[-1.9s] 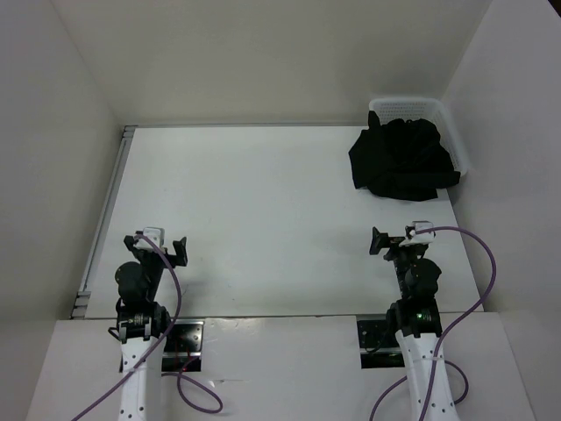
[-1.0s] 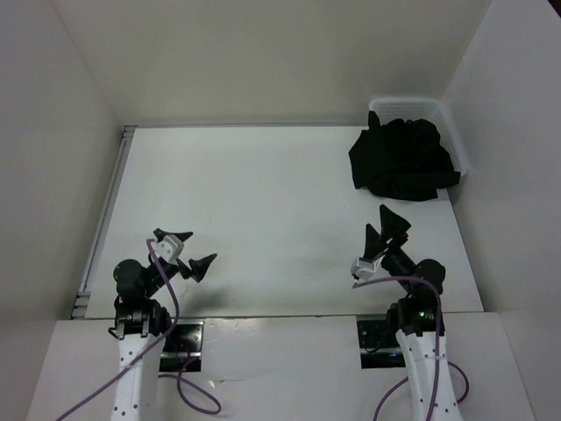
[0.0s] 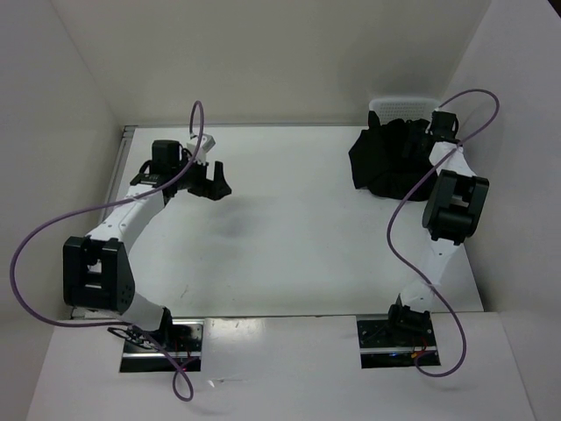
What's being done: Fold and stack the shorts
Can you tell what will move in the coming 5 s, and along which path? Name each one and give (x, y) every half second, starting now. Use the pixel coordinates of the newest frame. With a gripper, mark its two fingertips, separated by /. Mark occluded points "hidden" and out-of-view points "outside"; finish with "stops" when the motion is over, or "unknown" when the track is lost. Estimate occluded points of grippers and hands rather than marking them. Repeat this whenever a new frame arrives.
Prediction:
black shorts: (401, 161) (401, 158) (368, 123) (294, 164) (260, 247) (260, 247) (260, 247) (260, 235) (270, 223) (275, 218) (276, 216)
robot's left gripper: (210, 183)/(231, 190) (211, 178)/(232, 185) (199, 168)/(223, 180) (176, 172)/(203, 182) (204, 214)/(225, 223) (178, 212)/(204, 217) (142, 201)/(172, 202) (152, 201)/(180, 203) (203, 207)/(226, 217) (233, 218)/(253, 231) (242, 214)/(259, 225)
robot's right gripper: (406, 156)/(430, 163) (410, 146)/(410, 146) (395, 51)/(395, 51) (337, 96)/(344, 95) (324, 169)/(344, 161) (246, 181)/(262, 167) (221, 218)/(234, 202) (233, 199)/(234, 197) (275, 157)/(277, 156) (307, 173)/(327, 164) (313, 189)/(329, 185)

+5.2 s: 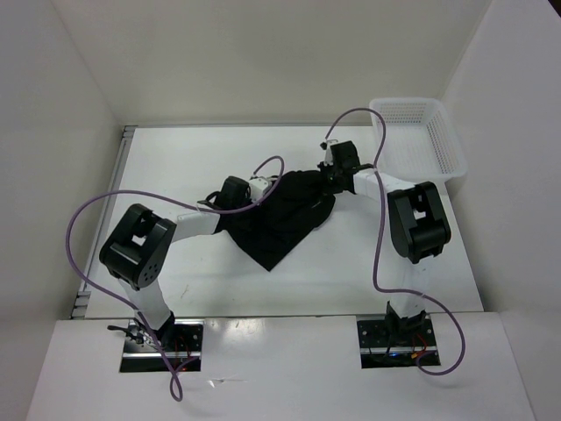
black shorts: (276, 215) (269, 169) (260, 178) (254, 223) (250, 221) (248, 218) (248, 217) (250, 217) (250, 217) (249, 213) (245, 196)
robot's left gripper: (254, 220)/(254, 220) (216, 150)/(216, 150) (210, 230)/(231, 243) (189, 221)/(214, 230) (169, 220)/(194, 223) (189, 207)/(189, 207) (162, 131)/(187, 132) (191, 245)/(211, 256) (195, 269)/(214, 283) (208, 269)/(208, 269) (204, 209)/(204, 209)
robot's right gripper: (321, 190)/(321, 190) (316, 111)/(316, 110) (325, 218)/(334, 207) (322, 201)/(336, 191) (313, 188)/(327, 179) (319, 205)/(323, 201) (320, 207)/(320, 207) (320, 222)/(323, 218) (313, 218)/(321, 209) (316, 220)/(321, 214) (304, 187)/(304, 187)

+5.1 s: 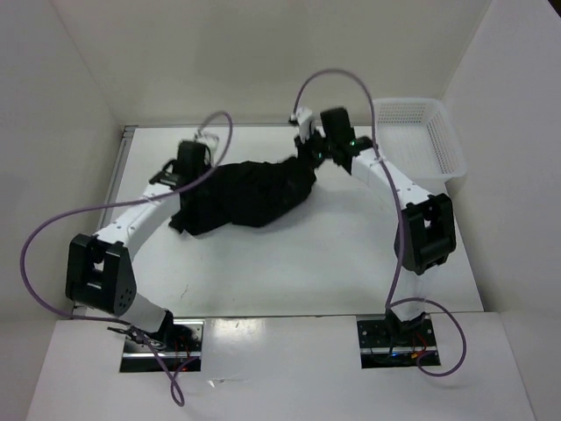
black shorts: (245, 193) (252, 194) (250, 208) (261, 163) (268, 183) (275, 207) (275, 214) stops
robot's left gripper: (198, 183)/(198, 183) (151, 155)/(151, 155) (168, 219)/(168, 219) (178, 136)/(178, 136) (186, 191)/(186, 191) (187, 256)/(188, 257) (185, 260)/(198, 268) (197, 209)/(212, 215) (201, 235)/(215, 241) (209, 234)/(221, 240) (214, 236)/(217, 237)
robot's right gripper: (298, 161)/(298, 161) (314, 121)/(314, 121) (319, 201)/(319, 201) (308, 113)/(308, 113) (320, 167)/(320, 167) (342, 250)/(342, 250) (348, 260)/(348, 255) (344, 238)/(345, 234) (333, 226)/(334, 222) (328, 231)/(330, 226) (326, 240)/(327, 232)

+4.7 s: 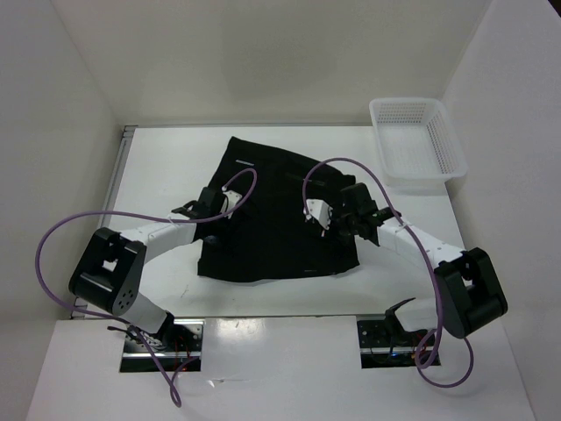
robot's left gripper: (212, 236)/(221, 240) (212, 235)/(215, 236) (212, 234)/(212, 234) (202, 210)/(202, 210) (189, 190)/(189, 190) (182, 187)/(200, 191) (180, 254)/(198, 265) (183, 267)/(196, 275) (193, 265)/(193, 265) (185, 271)/(191, 275) (183, 255)/(205, 267)
robot's right gripper: (326, 237)/(328, 230) (326, 246)/(327, 239) (327, 257)/(327, 249) (324, 261)/(324, 258) (324, 261)/(324, 261) (306, 236)/(306, 235) (322, 261)/(321, 252) (332, 279)/(329, 260) (337, 274)/(337, 274) stops

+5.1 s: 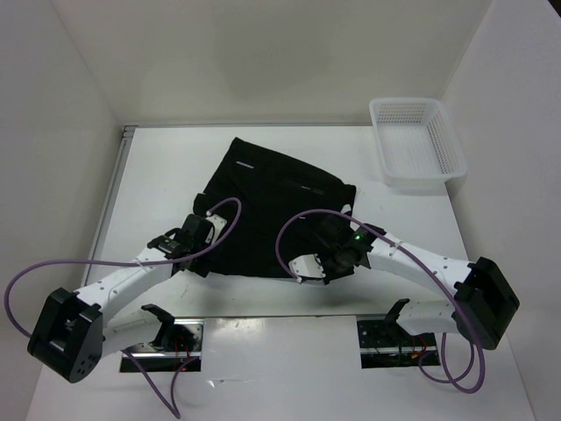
black shorts: (271, 217) (271, 217) (267, 223) (262, 234) (262, 234) (262, 234) (261, 236) (259, 239) (259, 239) (259, 239) (258, 232)
robot's left gripper: (185, 255)/(205, 267) (196, 268)/(196, 268) (186, 277)/(186, 277) (190, 264)/(207, 274) (199, 171)/(216, 174) (203, 189)/(215, 191) (204, 199)/(204, 199) (197, 162)/(217, 166) (209, 162)/(226, 165) (214, 165)/(222, 166) (219, 162)/(219, 162)
robot's right gripper: (333, 272)/(333, 272) (331, 271)/(331, 271) (334, 275)/(333, 275) (316, 270)/(312, 243) (315, 188)/(332, 178) (327, 185)/(345, 181) (331, 192)/(349, 188) (324, 191)/(340, 184) (323, 199)/(337, 189) (324, 201)/(337, 191) (334, 195)/(334, 195)

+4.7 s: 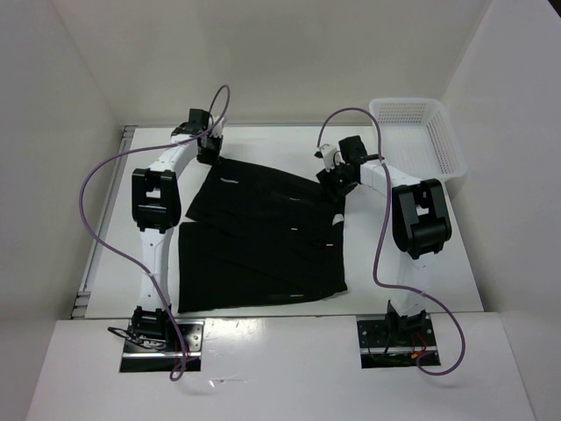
black shorts: (259, 239) (257, 227) (264, 214) (272, 212) (271, 228) (275, 235) (279, 241) (280, 244) (279, 243) (277, 241) (273, 230)
robot's left gripper: (219, 165)/(219, 165) (219, 140)/(219, 140) (214, 114)/(214, 114) (197, 181)/(197, 181) (196, 237)/(196, 237) (199, 240)/(199, 240) (202, 258)/(202, 258) (193, 265)/(202, 268) (218, 248)/(226, 253) (212, 263)/(219, 267) (206, 239)/(214, 242)
robot's right gripper: (327, 199)/(336, 192) (334, 192)/(334, 192) (334, 149)/(334, 149) (339, 182)/(339, 182) (341, 226)/(341, 226) (348, 229)/(348, 229) (354, 248)/(354, 248) (350, 250)/(349, 232) (322, 256)/(322, 253) (331, 253)/(331, 251) (320, 241)/(320, 237)

